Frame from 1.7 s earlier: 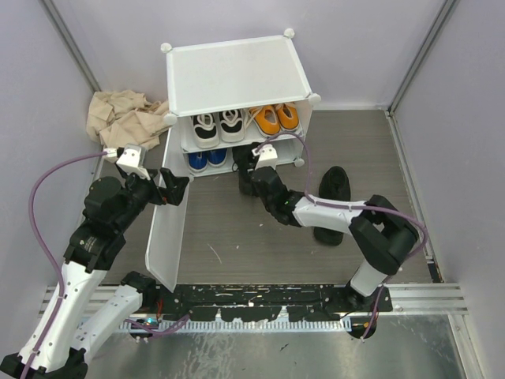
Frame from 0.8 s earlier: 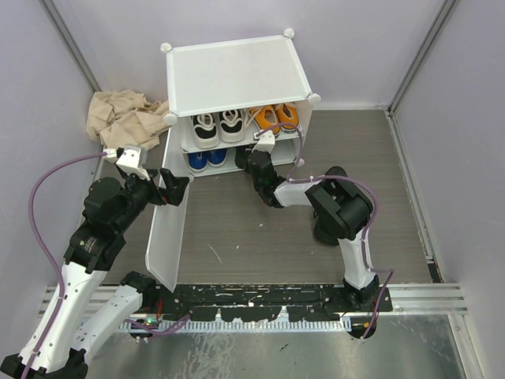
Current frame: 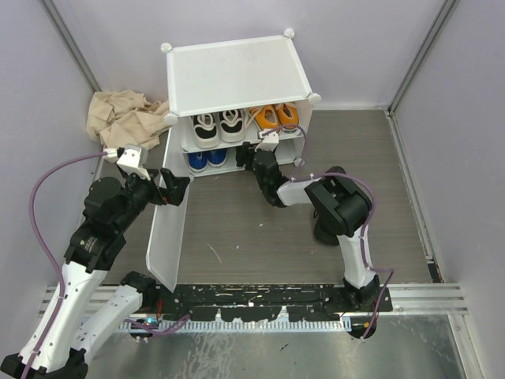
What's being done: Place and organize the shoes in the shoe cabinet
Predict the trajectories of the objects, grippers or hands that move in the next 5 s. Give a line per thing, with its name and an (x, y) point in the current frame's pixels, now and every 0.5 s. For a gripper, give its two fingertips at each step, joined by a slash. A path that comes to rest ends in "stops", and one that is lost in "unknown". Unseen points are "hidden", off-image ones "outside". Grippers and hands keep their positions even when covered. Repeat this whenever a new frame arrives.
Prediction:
black shoe: (332, 205) (332, 205) (334, 206) (338, 207) (331, 208) (311, 208) (291, 208) (287, 207) (287, 205) (286, 205) (286, 192)
robot's right gripper: (239, 150)/(257, 150) (241, 162)/(266, 159) (299, 208)/(327, 213) (312, 208)/(340, 215) (320, 215)/(349, 221) (327, 217)/(327, 218) (282, 215)/(284, 215) (266, 208)/(287, 206) (271, 219)/(296, 216) (281, 225)/(296, 223) (290, 213)/(293, 213)

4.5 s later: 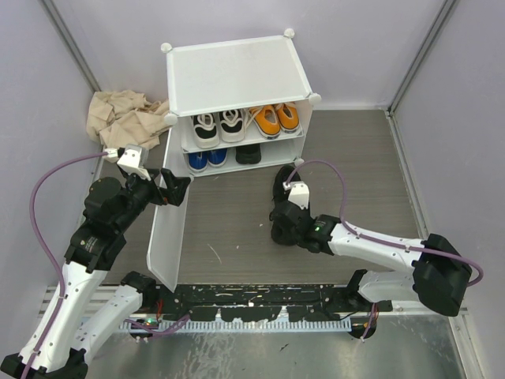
black shoe: (286, 205) (286, 192) (282, 176) (279, 164) (276, 154) (274, 148) (274, 144) stops
robot's right gripper: (282, 224)/(296, 223) (290, 213)/(293, 212) (286, 192)/(289, 191) (284, 176)/(287, 175) (280, 165)/(283, 165) (276, 152)/(279, 152) (273, 145)/(290, 145) (282, 155)/(285, 155) (279, 173)/(279, 173) (278, 163)/(278, 163) (286, 169)/(286, 169)

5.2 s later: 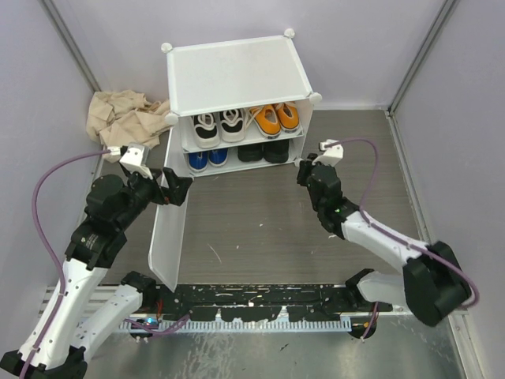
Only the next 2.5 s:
white cabinet door: (170, 211) (203, 204) (245, 169) (246, 155) (245, 147) (245, 144)
robot's left gripper: (162, 170)/(191, 177) (195, 177)/(215, 181) (224, 176)/(241, 186) (248, 173)/(273, 180) (261, 144)/(288, 149) (249, 165)/(275, 174)
robot's right gripper: (301, 162)/(305, 162) (323, 172)/(329, 173) (332, 175)/(341, 177) (330, 165)/(346, 167) (321, 171)/(352, 173) (311, 177)/(341, 178)

